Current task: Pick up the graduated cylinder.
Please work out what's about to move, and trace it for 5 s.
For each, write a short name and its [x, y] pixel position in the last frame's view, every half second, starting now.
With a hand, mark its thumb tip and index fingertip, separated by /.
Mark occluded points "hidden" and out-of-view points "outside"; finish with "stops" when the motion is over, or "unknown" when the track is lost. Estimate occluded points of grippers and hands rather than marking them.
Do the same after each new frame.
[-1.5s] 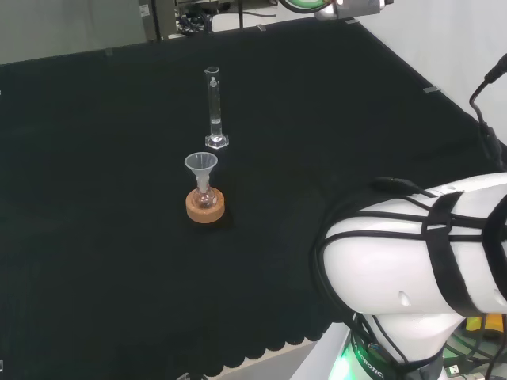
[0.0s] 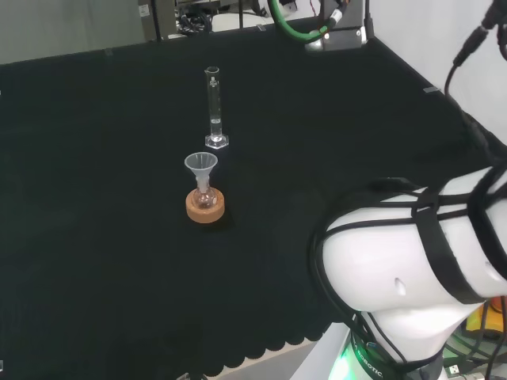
white and black robot hand: outside [247, 36]/[267, 8] [243, 70]/[255, 35] [235, 82]/[243, 47] [226, 93]/[231, 60] [220, 99]/[223, 67] [215, 104]/[215, 72] [209, 109]/[207, 77] [208, 110]/[204, 79] [207, 110]/[202, 80] [206, 110]/[200, 80]

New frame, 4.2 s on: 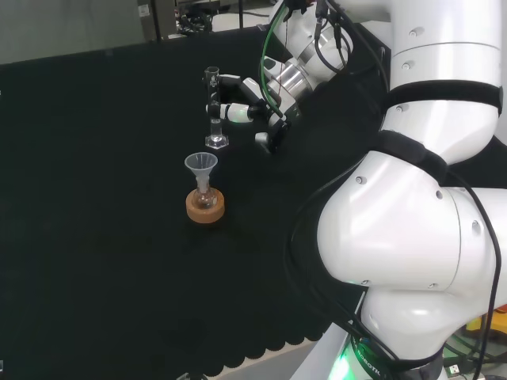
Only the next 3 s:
white and black robot hand: [208, 110]/[204, 79] [207, 110]/[202, 80] [206, 110]/[200, 81] [204, 113]/[198, 86] [206, 112]/[201, 92] [207, 110]/[205, 98] [207, 108]/[204, 96]

